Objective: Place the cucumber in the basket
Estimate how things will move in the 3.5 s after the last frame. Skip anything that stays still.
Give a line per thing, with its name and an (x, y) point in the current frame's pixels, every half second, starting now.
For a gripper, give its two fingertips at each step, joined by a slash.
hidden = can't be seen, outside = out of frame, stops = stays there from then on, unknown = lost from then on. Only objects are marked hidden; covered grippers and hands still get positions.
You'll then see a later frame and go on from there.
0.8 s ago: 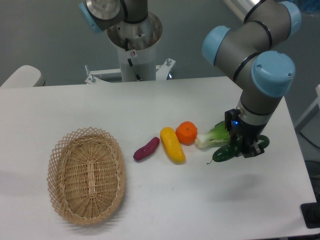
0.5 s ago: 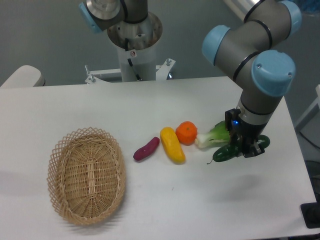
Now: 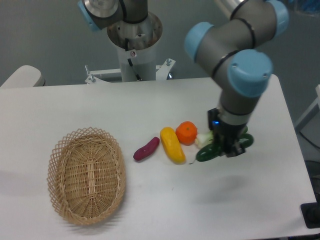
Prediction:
dark green cucumber: (225, 148) (164, 150) (112, 154) (92, 164) (87, 171) (86, 174) (86, 178) (86, 178)
gripper: (227, 151)/(224, 148) (164, 157)/(161, 153) (107, 156)/(104, 154) (90, 171)/(87, 170) (87, 178)/(83, 176) (88, 181)/(76, 177) (108, 192)/(81, 181) (166, 189)/(138, 175)

